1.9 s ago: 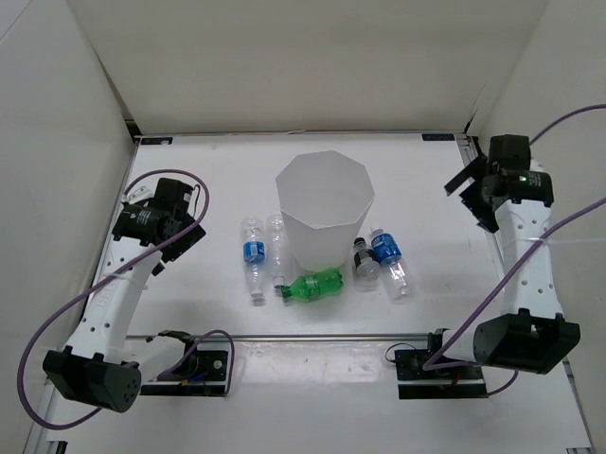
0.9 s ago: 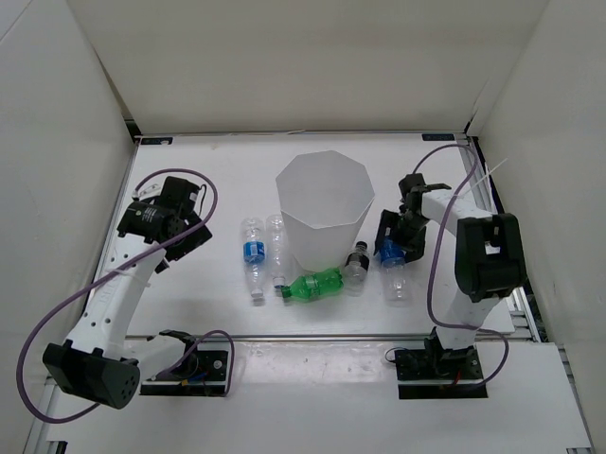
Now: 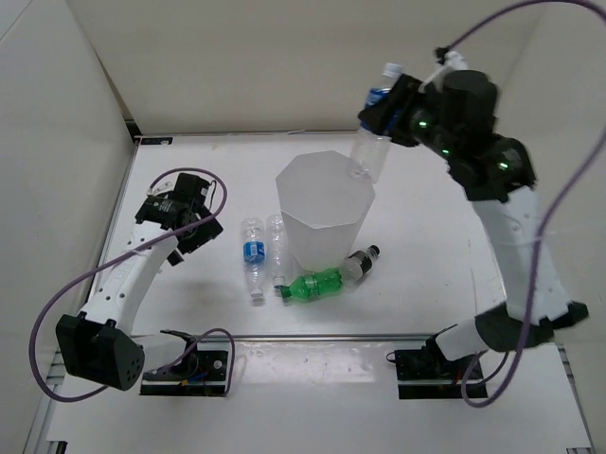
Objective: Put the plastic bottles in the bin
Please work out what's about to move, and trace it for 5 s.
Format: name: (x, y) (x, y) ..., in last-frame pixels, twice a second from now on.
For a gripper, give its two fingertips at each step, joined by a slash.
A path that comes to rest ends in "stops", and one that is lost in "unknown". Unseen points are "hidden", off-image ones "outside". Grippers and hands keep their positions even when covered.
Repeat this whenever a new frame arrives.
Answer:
clear bottle with blue label: (376, 124) (339, 201) (324, 234) stops
clear bottle with blue label: (254, 259) (254, 259) (250, 260) (235, 205) hidden hidden (332, 225) (332, 225) (335, 222) (337, 218) (338, 215)
small bottle with black label: (358, 264) (358, 264) (358, 264) (358, 264) (358, 264) (358, 264) (368, 258) (390, 244) (339, 214) (321, 206) (333, 219)
robot's left gripper: (183, 258)/(211, 238) (218, 258)/(246, 246) (237, 270)/(264, 261) (225, 217)/(244, 207) (272, 121)/(300, 109) (286, 143)/(323, 137) (202, 204)/(237, 187) (194, 247)/(226, 229) (219, 254)/(250, 241) (241, 249)/(268, 238) (260, 245)/(283, 237)
robot's right gripper: (360, 114)/(380, 121) (332, 157)/(367, 163) (343, 180)/(377, 185) (353, 186)/(388, 192) (382, 201)/(411, 219) (375, 230)/(398, 255) (352, 258)/(374, 276) (376, 241)/(392, 255) (353, 127)/(379, 143) (366, 167)/(399, 182) (372, 177)/(405, 193)

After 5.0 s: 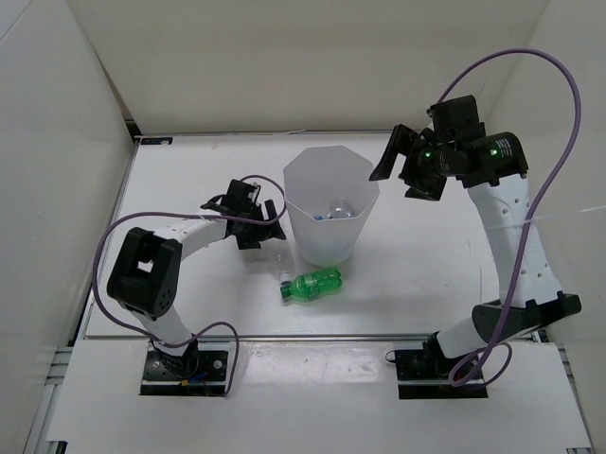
clear bottle with blue label: (327, 230) (329, 229) (333, 227) (342, 228) (335, 225) (333, 222) (329, 216) (322, 208) stops
clear bottle with blue label: (338, 215) (341, 215) (346, 216) (361, 219) (351, 213) (348, 209) (344, 204) (336, 198) stops
small bottle with black label: (333, 219) (336, 219) (340, 219) (349, 218) (338, 218) (336, 215) (333, 211) (325, 204) stops
clear unlabelled bottle: (276, 251) (276, 205) (283, 120) (328, 140) (347, 194) (343, 190) (336, 187) (328, 180) stops
green plastic bottle: (313, 285) (314, 284) (312, 282) (312, 281) (312, 281) (312, 281) (312, 281) (311, 280) (315, 280) (343, 184) (330, 166)
white octagonal bin: (330, 204) (334, 204) (342, 203) (347, 203) (336, 203) (334, 202) (329, 199) (322, 192) stops
robot's left gripper: (260, 245)/(283, 237) (240, 232)/(257, 223) (230, 85)/(254, 78) (313, 126)/(339, 131) (307, 125)/(345, 134) (199, 157)/(242, 151) (173, 206)/(214, 195) (164, 220)/(205, 210) (162, 229)/(202, 218) (162, 232)/(201, 219) (167, 236)/(205, 225)
robot's right gripper: (372, 177)/(405, 193) (383, 181)/(415, 198) (383, 197)/(412, 218) (390, 208)/(412, 235) (403, 172)/(420, 201) (367, 284)/(377, 319) (338, 270)/(349, 301) (317, 258)/(331, 287) (318, 265)/(329, 283) (342, 184)/(356, 201) (343, 130)/(368, 147)

